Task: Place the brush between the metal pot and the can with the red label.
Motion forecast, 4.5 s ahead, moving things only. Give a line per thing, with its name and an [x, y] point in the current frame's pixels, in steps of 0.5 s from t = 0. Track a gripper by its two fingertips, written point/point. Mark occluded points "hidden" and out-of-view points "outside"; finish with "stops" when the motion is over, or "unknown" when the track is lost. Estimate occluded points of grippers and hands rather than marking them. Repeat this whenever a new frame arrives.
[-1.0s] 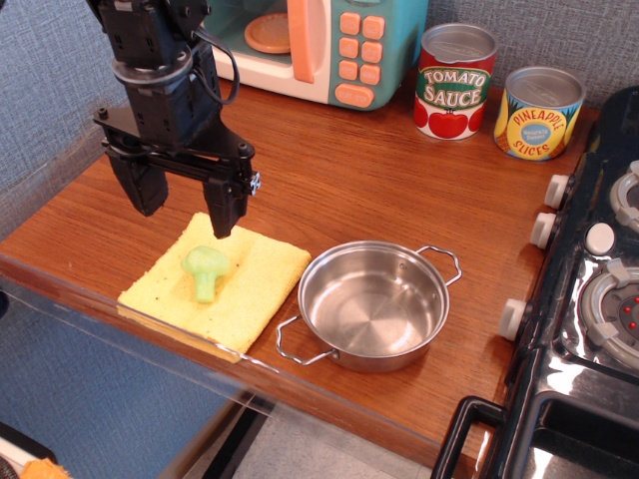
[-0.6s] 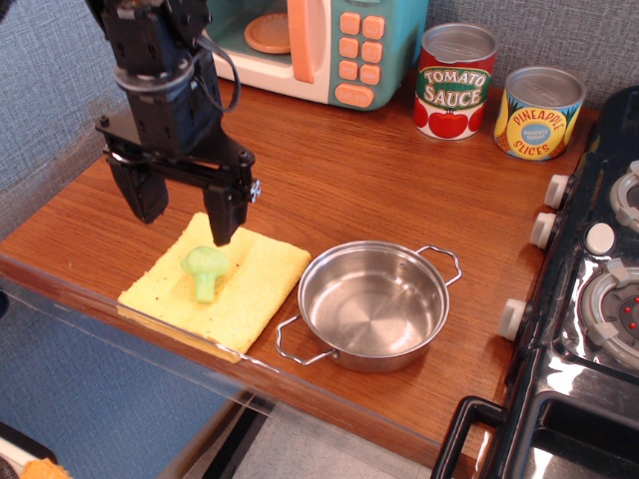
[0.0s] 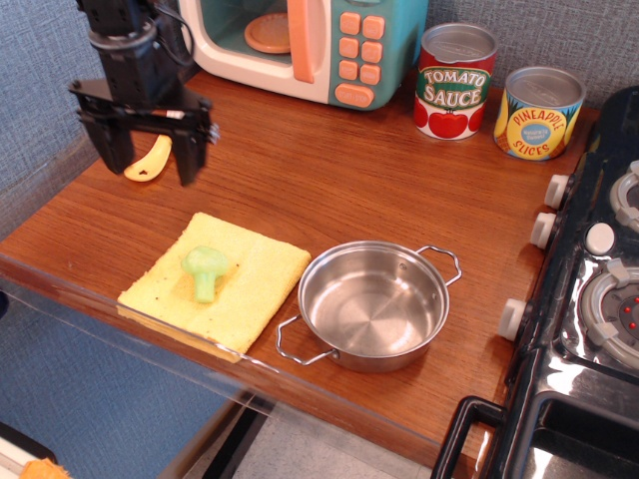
yellow brush with white bristles: [167, 143] [167, 143] [168, 142] [170, 135] [189, 151] [283, 134] [348, 165] [398, 192] [392, 200] [392, 200]
black robot gripper: [118, 173]/[187, 185] [112, 151]/[169, 160] [135, 151]/[187, 159] [150, 148]/[177, 153] [168, 162]/[196, 167] [262, 150]/[293, 157] [329, 182]/[360, 189] [377, 203]/[414, 211] [351, 182]/[417, 196] [236, 139]/[305, 162]

